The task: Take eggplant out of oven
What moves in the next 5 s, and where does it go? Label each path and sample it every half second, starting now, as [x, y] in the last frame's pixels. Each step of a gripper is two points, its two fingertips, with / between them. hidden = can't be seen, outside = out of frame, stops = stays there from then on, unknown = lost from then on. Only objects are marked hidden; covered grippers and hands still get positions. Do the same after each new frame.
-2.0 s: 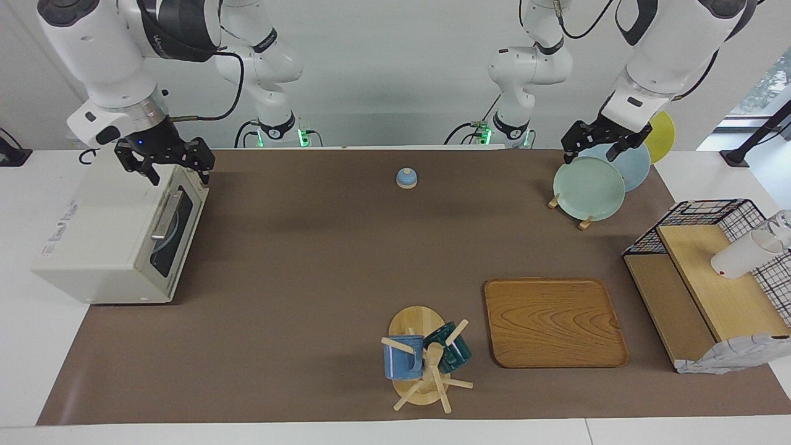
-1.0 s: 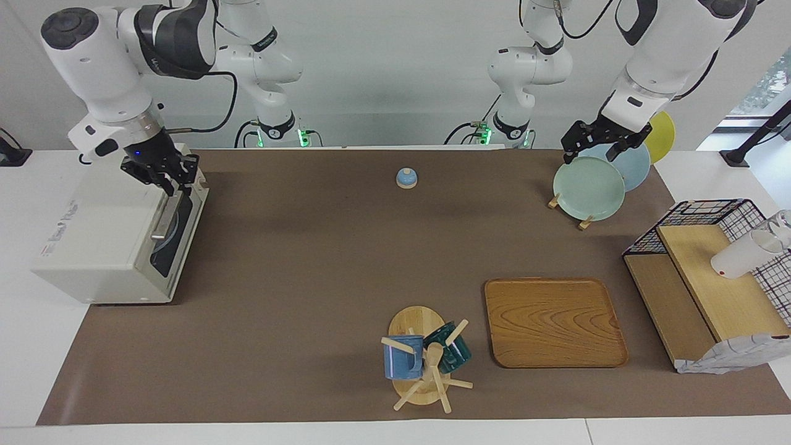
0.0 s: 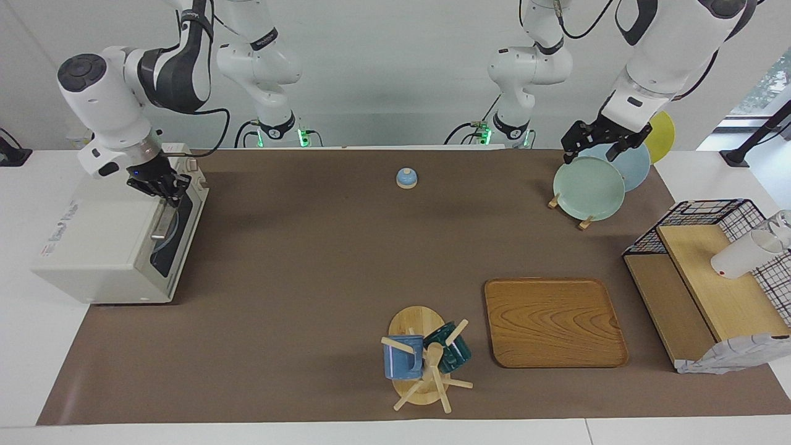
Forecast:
oven door with glass window: [177, 231] [178, 232] [192, 238] [203, 242] [212, 248] stops
light blue plate: [158, 229] [158, 229] [158, 229] [163, 229] [170, 230] [174, 230] [176, 230] [177, 230] [174, 230] [262, 231] [381, 238]
dark purple eggplant: hidden hidden hidden hidden [161, 230] [167, 231] [167, 231] [166, 231] [163, 230] [250, 232] [368, 238]
robot's right gripper: [174, 204]/[174, 204] [177, 205]/[178, 205] [217, 216]/[217, 216] [243, 242]/[243, 242] [250, 250]/[251, 250] [259, 250]/[260, 250] [208, 220]/[229, 222] [202, 231]/[221, 231] [210, 226]/[212, 226] [297, 217]/[298, 217] [417, 233]/[418, 233]

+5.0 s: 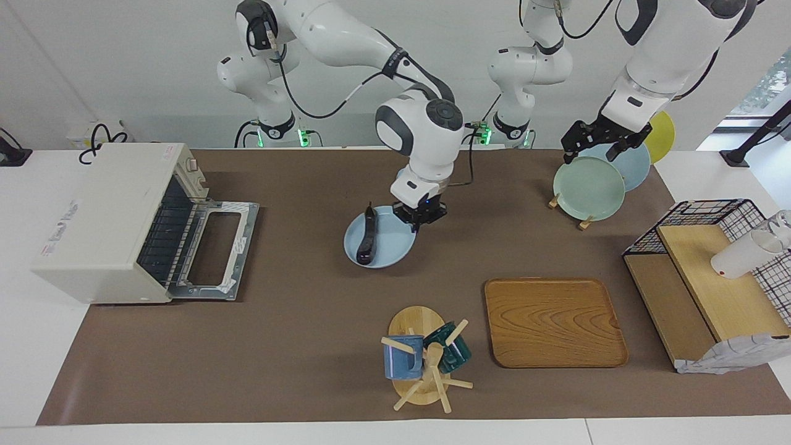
oven door with glass window: [215, 251] [215, 251] [215, 251] [215, 251] [215, 251] [215, 251] [199, 241] [181, 233] stops
light blue plate: [379, 237] [399, 247] stops
dark purple eggplant: [367, 237] [389, 246] [404, 250] [404, 250] [404, 250] [404, 250] [404, 250] [404, 250] [404, 250] [406, 251] [414, 257]
robot's left gripper: [571, 160]/[610, 157] [571, 160]/[610, 157] [571, 160]/[610, 157] [569, 160]/[609, 157] [528, 171]/[567, 170] [431, 213]/[466, 213] [392, 239]/[424, 238] [383, 241]/[414, 240] [382, 241]/[411, 241] [390, 243]/[402, 243] [415, 250]/[423, 249]
robot's right gripper: [413, 231]/[414, 231] [430, 244]/[434, 244] [397, 241]/[404, 241] [295, 243]/[295, 243] [254, 248]/[254, 248] [251, 248]/[251, 248] [221, 232]/[221, 232] [173, 216]/[173, 216] [175, 196]/[196, 193] [163, 195]/[208, 191] [168, 197]/[214, 193]

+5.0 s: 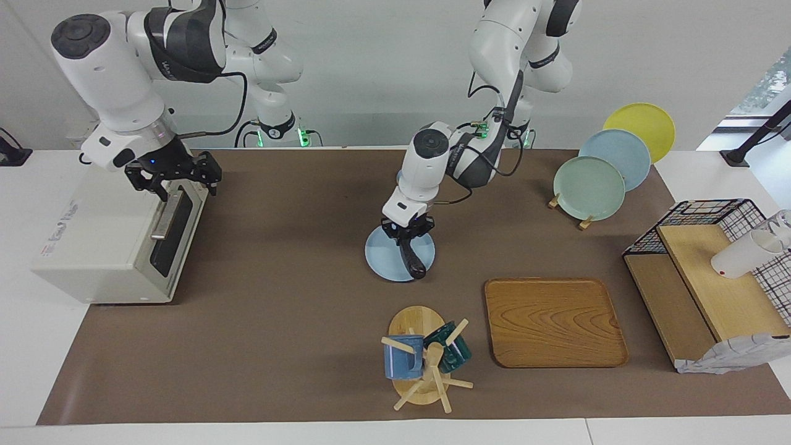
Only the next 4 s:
dark purple eggplant: [410, 256] [487, 277] [564, 307] [571, 336] [567, 337] [562, 330] stops
robot's left gripper: [411, 249]/[419, 248] [499, 273]/[507, 271] [552, 302]/[561, 301] [556, 326]/[565, 325] [551, 317]/[560, 316] [559, 305]/[593, 303] [584, 208]/[624, 208] [569, 171]/[608, 170] [574, 165]/[614, 163]

